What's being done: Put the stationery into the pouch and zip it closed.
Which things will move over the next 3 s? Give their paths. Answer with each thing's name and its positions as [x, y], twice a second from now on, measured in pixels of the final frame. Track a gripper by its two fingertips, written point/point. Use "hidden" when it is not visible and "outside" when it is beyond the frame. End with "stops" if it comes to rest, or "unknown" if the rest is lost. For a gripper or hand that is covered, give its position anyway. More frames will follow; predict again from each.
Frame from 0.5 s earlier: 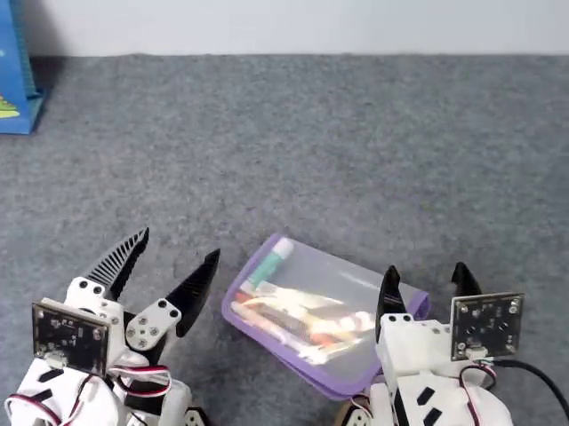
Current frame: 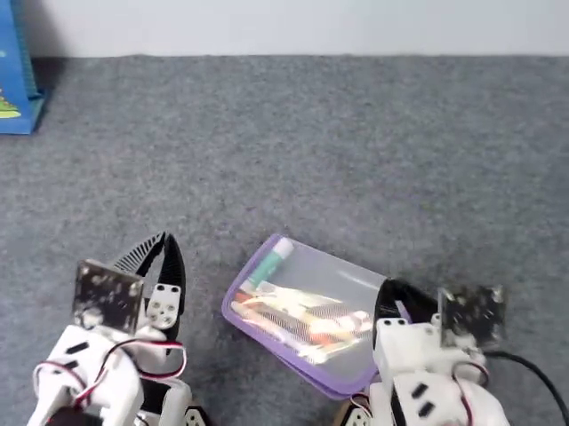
translucent pouch with purple trim: [320, 312] [312, 313] [303, 313] [298, 321] [294, 326] stops
left gripper: [164, 233]/[170, 233] [167, 240]/[172, 241] [170, 248]/[175, 248] [163, 247]/[168, 247] [160, 253]/[165, 253] [161, 270]/[166, 270] [161, 272]/[166, 272]
right gripper: [388, 279]/[393, 279] [378, 277]/[383, 276] [368, 275]/[373, 273] [364, 270]/[369, 268] [370, 271]/[375, 270] [392, 282]/[397, 280] [390, 308]/[396, 307]

